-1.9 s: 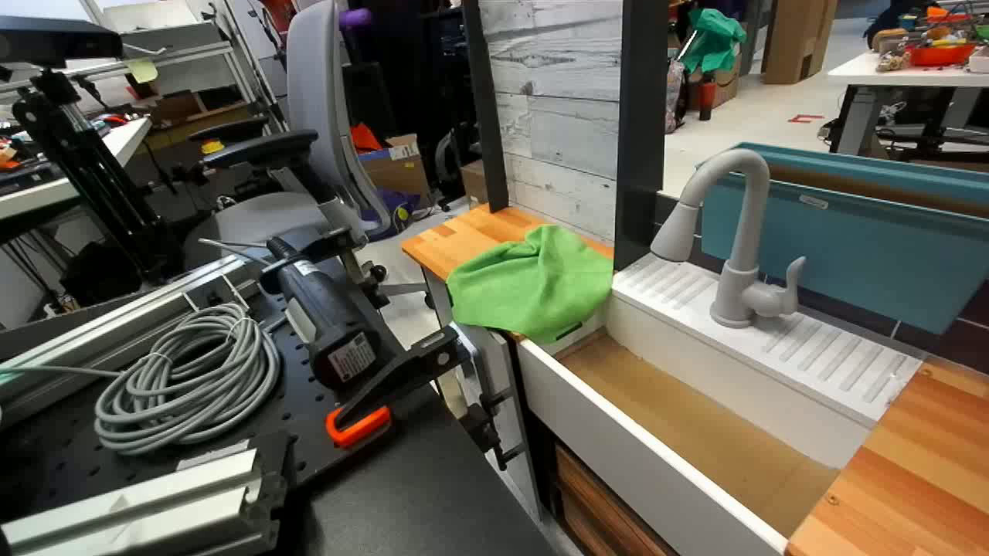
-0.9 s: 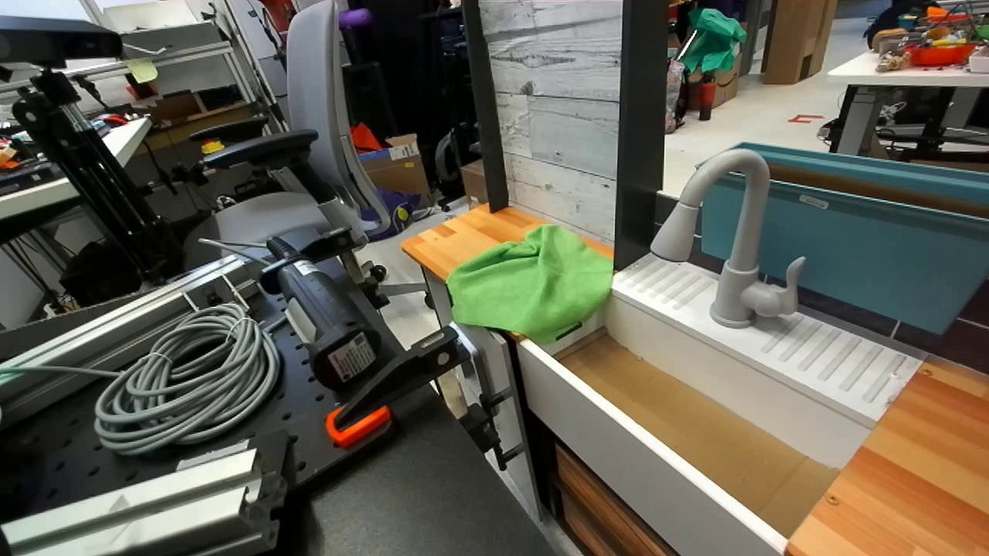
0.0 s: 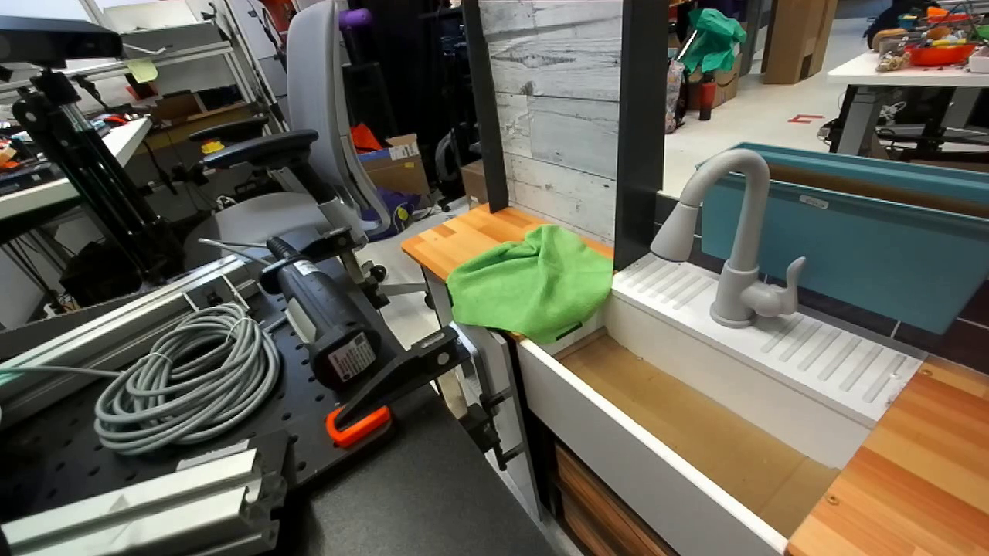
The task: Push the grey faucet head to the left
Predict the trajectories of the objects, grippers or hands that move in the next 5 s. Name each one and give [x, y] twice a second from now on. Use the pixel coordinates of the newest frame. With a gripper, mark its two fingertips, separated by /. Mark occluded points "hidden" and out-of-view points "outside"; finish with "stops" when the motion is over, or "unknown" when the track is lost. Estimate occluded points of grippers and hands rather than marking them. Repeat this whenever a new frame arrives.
gripper: outside outside outside outside outside outside outside outside outside [712, 119]/[653, 95] [736, 197]/[679, 163]

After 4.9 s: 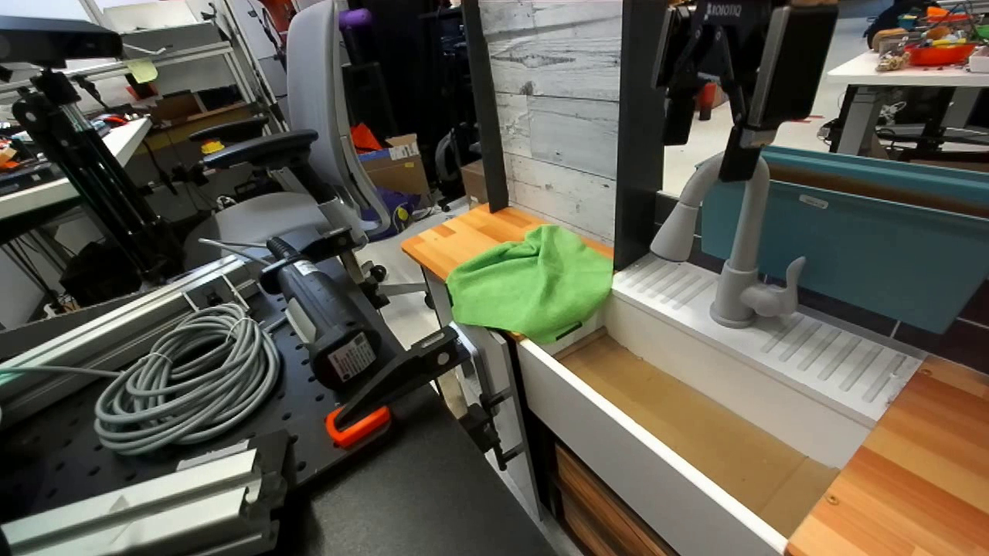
gripper: [733, 180]/[676, 148] [739, 216]/[685, 182] [732, 225]/[702, 206] [707, 225]/[702, 221] [712, 247]/[678, 226] [727, 239]/[675, 212] [710, 223]/[693, 214] [698, 219]/[685, 211] [682, 212]/[674, 201] [679, 199]/[674, 187] [688, 190]/[685, 176]

